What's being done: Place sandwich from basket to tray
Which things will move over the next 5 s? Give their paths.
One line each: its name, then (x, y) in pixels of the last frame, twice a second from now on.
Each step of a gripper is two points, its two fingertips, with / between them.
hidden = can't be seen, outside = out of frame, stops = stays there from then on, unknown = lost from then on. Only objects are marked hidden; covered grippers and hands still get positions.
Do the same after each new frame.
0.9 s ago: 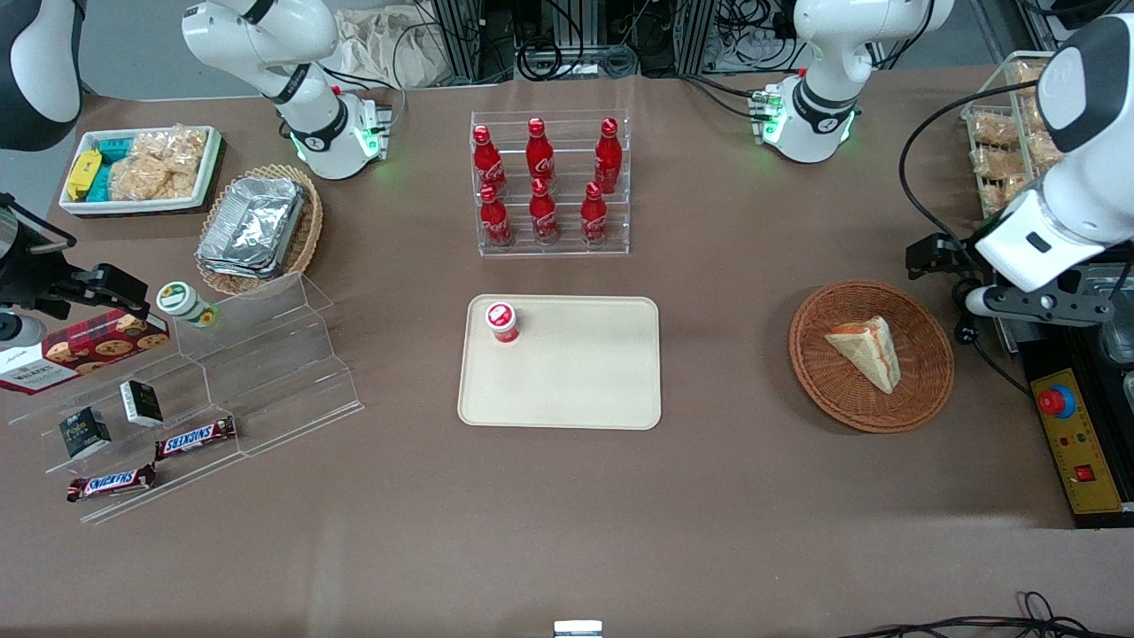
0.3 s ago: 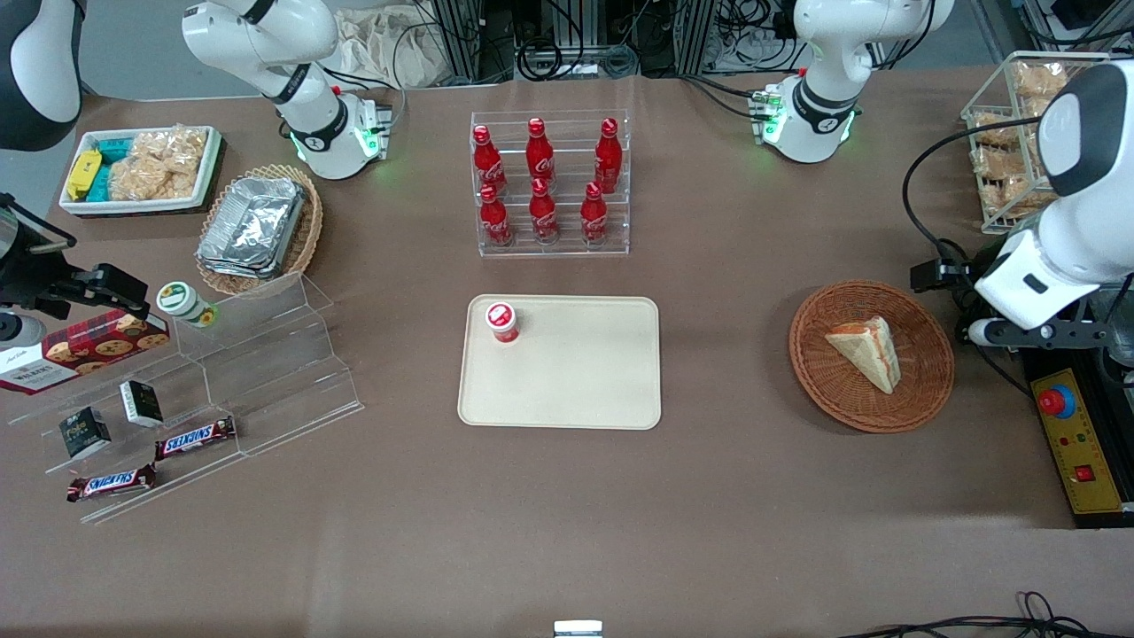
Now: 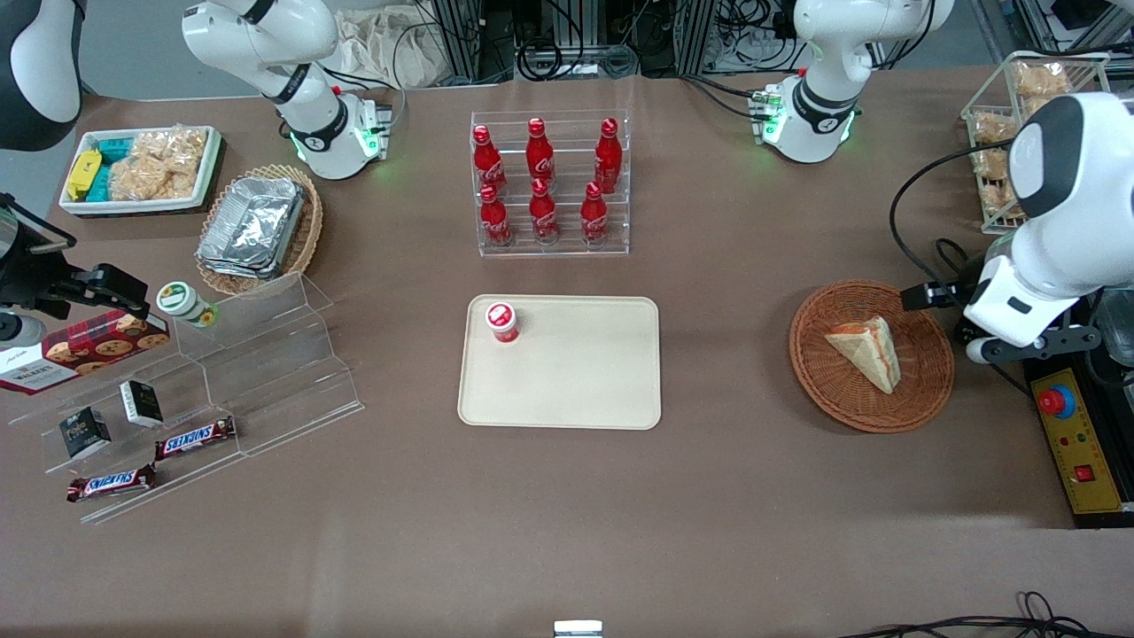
triangular sandwich: (868, 351) (868, 351) (868, 351) (868, 351) (877, 356) (896, 349) (813, 345) hidden hidden hidden hidden
gripper: (910, 312)/(973, 301) (880, 340)/(925, 312) (864, 358)/(901, 329) (861, 362)/(895, 333) (871, 362)/(883, 351) (906, 351)/(915, 345) (825, 344)/(836, 342) (677, 353)/(687, 352) (640, 376)/(649, 375) (621, 373)/(636, 373) (623, 378)/(673, 374)

